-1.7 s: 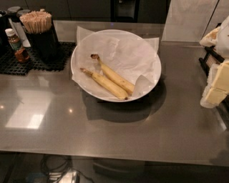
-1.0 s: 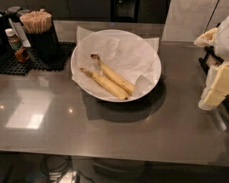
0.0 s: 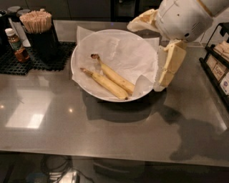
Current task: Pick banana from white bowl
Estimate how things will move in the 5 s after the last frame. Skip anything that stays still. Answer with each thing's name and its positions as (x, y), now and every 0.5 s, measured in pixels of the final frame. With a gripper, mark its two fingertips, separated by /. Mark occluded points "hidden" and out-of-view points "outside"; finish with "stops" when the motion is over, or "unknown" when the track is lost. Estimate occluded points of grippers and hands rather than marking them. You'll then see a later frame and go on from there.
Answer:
smaller yellow banana: (106, 84) (106, 84) (106, 84) (106, 84) (106, 84) (106, 84) (106, 84) (106, 84) (106, 84) (107, 83) (108, 80)
robot gripper: (157, 90)/(128, 28) (142, 86)/(122, 32) (127, 81)/(115, 37) (116, 81)/(112, 43) (114, 87)/(113, 52) (113, 91)/(114, 58) (112, 90)/(113, 62) (110, 88)/(112, 66) (113, 82)/(115, 61) (119, 73)/(118, 55) (125, 65)/(125, 47)

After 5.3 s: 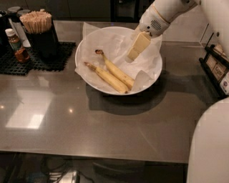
robot gripper: (128, 61)/(130, 41) (131, 66)/(134, 39) (125, 70)/(128, 41) (117, 74)/(117, 45) (109, 78)/(108, 51) (103, 80)/(103, 53) (101, 78)/(105, 48) (108, 76)/(112, 47) (111, 76)/(113, 53) (107, 79)/(111, 56) (104, 80)/(108, 59)

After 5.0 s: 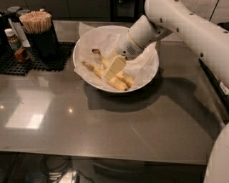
robot gripper: (104, 80)/(108, 59) (110, 77)/(114, 56) (113, 75)/(114, 60) (113, 76)/(114, 62) (112, 77)/(114, 63) (112, 78)/(114, 63) (112, 78)/(114, 64) (114, 76)/(115, 65) stops

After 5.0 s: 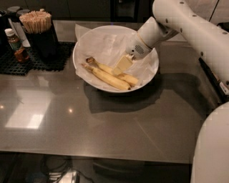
long-stemmed yellow banana: (114, 72) (113, 72) (114, 72) (114, 72) (113, 73) (113, 73) (114, 71) (125, 59) (124, 55) (116, 56) (108, 56)
smaller yellow banana: (108, 78) (108, 78) (109, 79) (110, 79) (111, 80) (112, 80) (113, 80) (114, 74) (114, 73) (112, 75) (111, 76)
white paper liner: (114, 59) (114, 59) (114, 60) (113, 60) (113, 62) (114, 65) (115, 63) (119, 52) (117, 49) (112, 51) (106, 53)
robot gripper: (114, 74)/(115, 66) (113, 74)/(114, 66) (111, 76)/(113, 66) (110, 77)/(112, 66) (109, 77)/(112, 67) (108, 77)/(111, 67) (109, 75)/(112, 66) (119, 62)/(123, 50) (116, 57)/(121, 46) (109, 58)/(113, 47) (101, 58)/(104, 49)

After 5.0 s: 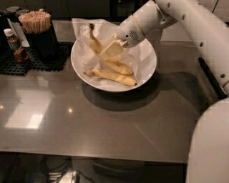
long-stemmed yellow banana: (108, 56) (100, 63) (99, 63) (99, 64) (98, 64) (97, 64) (98, 65) (102, 65) (109, 65) (109, 66) (110, 68)
white paper liner: (106, 53) (100, 60) (99, 60) (99, 60) (99, 61) (99, 61) (100, 61) (102, 57) (103, 52) (103, 53) (104, 55)
robot gripper: (101, 58)/(104, 49) (93, 69)/(97, 58) (92, 69)/(97, 58) (92, 70)/(96, 57) (92, 72)/(95, 56) (92, 72)/(94, 56) (91, 70)/(96, 58) (95, 69)/(99, 56) (101, 67)/(103, 51) (101, 68)/(103, 52) (102, 70)/(103, 56)

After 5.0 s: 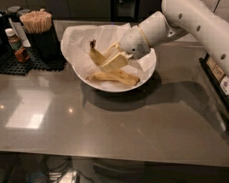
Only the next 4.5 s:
long-stemmed yellow banana: (110, 68) (112, 71) (113, 74) (114, 75) stops
white paper liner: (104, 55) (109, 57) (113, 58) (116, 59) stops
robot gripper: (102, 70)/(103, 56) (105, 76)/(107, 57) (108, 82)/(111, 57) (109, 86)/(111, 60) (107, 83)/(107, 65) (107, 82)/(106, 66) (108, 85)/(109, 62) (108, 83)/(108, 64) (108, 83)/(108, 65) (109, 83)/(108, 65)

